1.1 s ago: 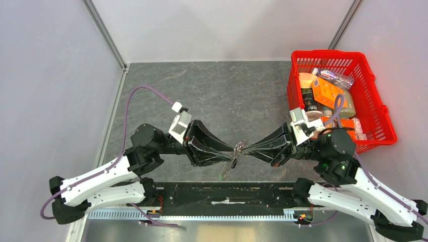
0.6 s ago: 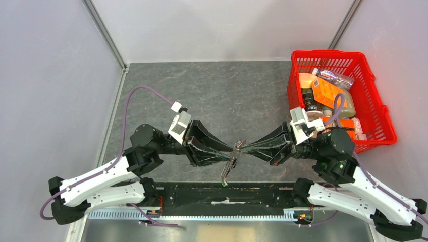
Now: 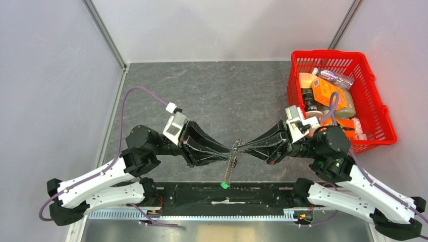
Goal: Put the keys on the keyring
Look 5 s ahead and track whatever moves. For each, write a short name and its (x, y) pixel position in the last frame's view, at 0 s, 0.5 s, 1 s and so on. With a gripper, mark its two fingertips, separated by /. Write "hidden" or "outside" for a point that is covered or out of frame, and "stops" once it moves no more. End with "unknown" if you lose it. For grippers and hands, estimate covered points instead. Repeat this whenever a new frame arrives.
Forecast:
large metal keyring with tagged keys: (231, 162) (233, 162) (233, 162) (231, 161) (231, 162) (231, 162) (226, 173) (214, 167) (197, 140) stops
robot's left gripper: (229, 151)/(228, 156) (230, 151)/(229, 155) (227, 149)/(226, 154) (230, 148)/(230, 154) (230, 150)/(230, 151) (231, 151)/(231, 151) (231, 152)/(231, 152) (224, 152)/(224, 152) (213, 150)/(213, 150) (181, 135)/(192, 143) (172, 142)/(184, 150)
robot's right gripper: (236, 147)/(236, 147) (232, 146)/(232, 146) (239, 148)/(239, 148) (234, 147)/(234, 147) (234, 147)/(234, 147) (235, 147)/(235, 147) (246, 155)/(245, 144) (250, 145)/(253, 137) (233, 150)/(240, 142) (209, 144)/(220, 137) (212, 134)/(230, 129)

